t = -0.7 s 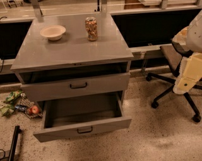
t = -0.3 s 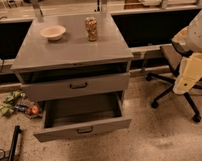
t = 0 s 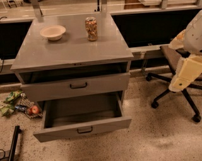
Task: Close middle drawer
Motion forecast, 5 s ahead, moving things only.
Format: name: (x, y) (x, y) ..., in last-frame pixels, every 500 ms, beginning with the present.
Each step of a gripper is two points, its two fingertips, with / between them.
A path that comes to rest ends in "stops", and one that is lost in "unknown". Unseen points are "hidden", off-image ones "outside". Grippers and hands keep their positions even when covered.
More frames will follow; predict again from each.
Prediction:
robot gripper: (169, 47)/(172, 89) (151, 79)/(152, 96) (139, 97)/(140, 104) (130, 107)/(131, 112) (121, 116)/(122, 120) (112, 121)/(112, 125) (109, 124)/(109, 128) (106, 129)/(107, 132) (102, 135)/(102, 138) (99, 140)/(100, 143) (100, 140)/(100, 143)

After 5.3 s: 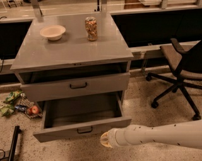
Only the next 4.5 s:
gray drawer with black handle: (82, 115) (82, 115) (82, 115) (82, 108) (81, 103) (81, 100) stops
robot gripper: (101, 139)/(101, 142) (102, 135)/(102, 137) (103, 130)/(103, 133) (104, 125)/(104, 127) (105, 120)/(105, 122) (106, 114)/(106, 116) (105, 112)/(105, 114) (104, 110)/(104, 112) (103, 112)/(103, 114) (103, 115)/(103, 117)

